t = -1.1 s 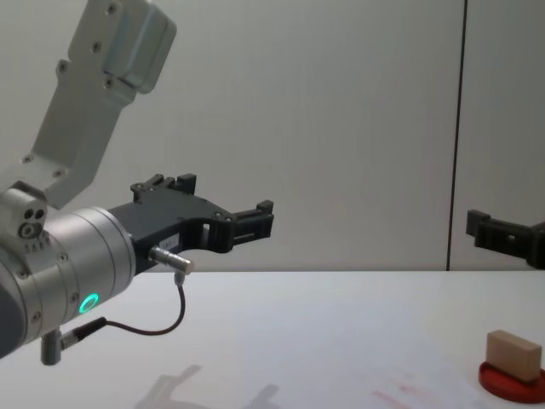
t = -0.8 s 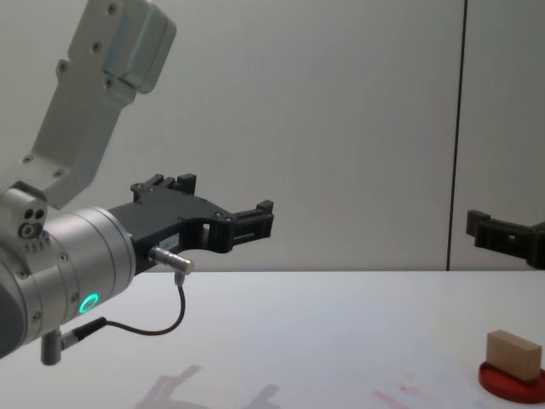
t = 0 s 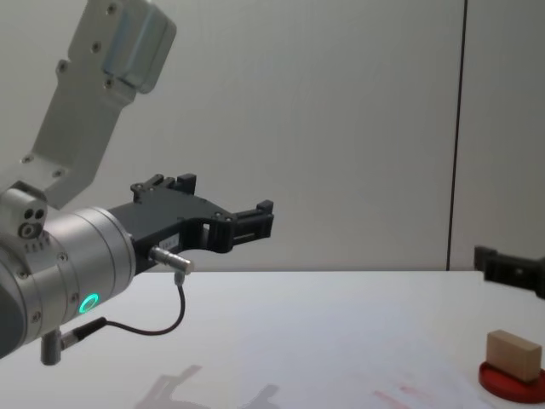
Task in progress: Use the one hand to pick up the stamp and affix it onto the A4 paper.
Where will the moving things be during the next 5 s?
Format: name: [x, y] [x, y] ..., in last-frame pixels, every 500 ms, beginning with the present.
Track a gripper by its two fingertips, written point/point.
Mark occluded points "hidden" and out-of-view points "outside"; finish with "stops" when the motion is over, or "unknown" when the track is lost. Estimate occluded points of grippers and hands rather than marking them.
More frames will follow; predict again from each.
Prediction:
wooden block stamp: [513, 356] [513, 356] [513, 356] [497, 347] [480, 338] [434, 334] [384, 359] [362, 376] [355, 382] [347, 388] [388, 338]
right gripper: [479, 257]/[543, 239] [485, 317]/[543, 295] [486, 356]/[542, 337] [482, 346]/[524, 331] [478, 335]/[505, 324] [439, 330]/[459, 320] [389, 355]/[409, 344] [367, 373]/[387, 362] [360, 381]/[380, 370] [353, 389]/[373, 378] [394, 337]/[414, 328]

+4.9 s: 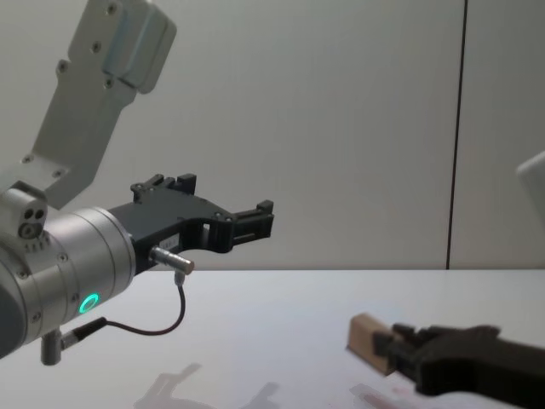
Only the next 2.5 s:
wooden block stamp: [373, 344] [450, 314] [503, 332] [515, 352] stops
right gripper: [378, 343]/[399, 334] [456, 313]/[476, 304] [508, 332]/[528, 323] [519, 352]/[538, 342] [508, 365]/[543, 345] [499, 334]/[543, 312]

